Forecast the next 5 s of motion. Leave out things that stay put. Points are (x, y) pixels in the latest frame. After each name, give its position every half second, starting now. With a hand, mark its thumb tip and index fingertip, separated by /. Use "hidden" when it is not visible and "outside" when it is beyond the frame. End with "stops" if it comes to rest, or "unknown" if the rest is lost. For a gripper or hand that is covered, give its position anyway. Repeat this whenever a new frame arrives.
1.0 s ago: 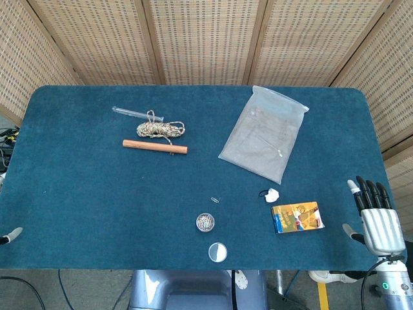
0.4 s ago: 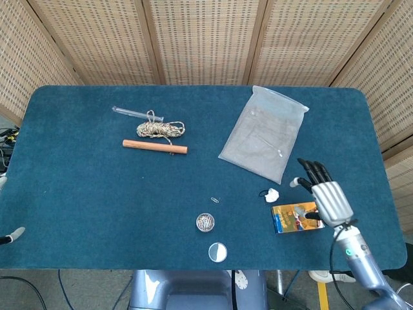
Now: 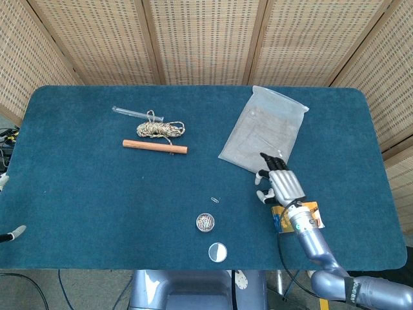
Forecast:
silver paper clip: (215, 200) (215, 200) (215, 200) (214, 200) (213, 200) (213, 201) (212, 201) (211, 201) (211, 203) (207, 205) (199, 216)
right robot hand: (258, 192)/(257, 183) (231, 201)/(230, 194) (221, 203)/(220, 197) (218, 203)/(217, 198) (217, 203)/(216, 197) (215, 202)/(214, 197) (214, 202)/(212, 197) (213, 202)/(212, 199) (212, 204)/(212, 202) (207, 206)/(208, 204) (199, 217)/(200, 214)

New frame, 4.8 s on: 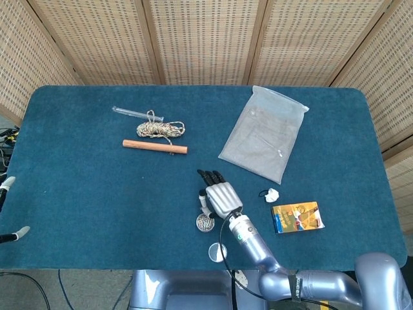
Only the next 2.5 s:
silver paper clip: (203, 208) (195, 225) (200, 224) (204, 223) stops
right robot hand: (203, 209)/(204, 207) (195, 226)/(195, 223) (201, 225)/(200, 222) (204, 224)/(202, 219) (211, 219)/(205, 211) (219, 214)/(214, 205)

